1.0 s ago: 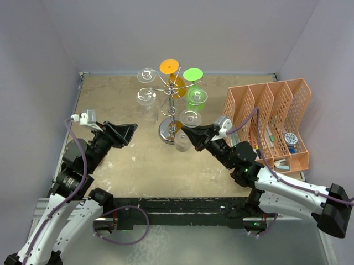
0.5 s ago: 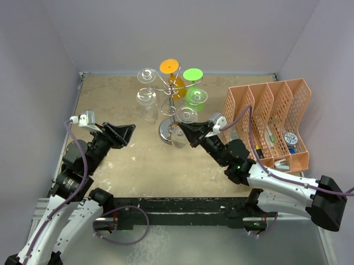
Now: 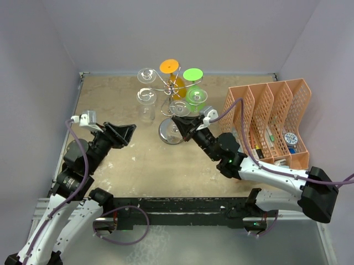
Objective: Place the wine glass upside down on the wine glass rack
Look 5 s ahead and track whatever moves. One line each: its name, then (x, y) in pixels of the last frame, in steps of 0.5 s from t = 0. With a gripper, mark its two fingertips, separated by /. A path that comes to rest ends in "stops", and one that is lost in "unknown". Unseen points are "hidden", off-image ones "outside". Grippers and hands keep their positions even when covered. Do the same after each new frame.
clear wine glass: (176, 122) (175, 119) (173, 117) (171, 117) (167, 118) (165, 121) (168, 124) (169, 123) stops
robot's left gripper: (127, 125)/(134, 125) (128, 125)/(135, 125) (128, 126)/(135, 126) (127, 127)/(135, 126) (126, 126)/(134, 125) (126, 126)/(134, 125) (126, 126)/(134, 125) (126, 126)/(134, 125) (125, 127)/(134, 126) (123, 127)/(135, 126) (116, 128)/(129, 125)
robot's right gripper: (174, 116)/(174, 115) (173, 114)/(173, 114) (170, 113)/(171, 112) (167, 113)/(167, 113) (163, 113)/(164, 112) (160, 115)/(161, 115) (165, 118)/(165, 117) (168, 116)/(168, 116) (165, 117)/(171, 114) (167, 120)/(178, 113) (185, 130)/(196, 123)

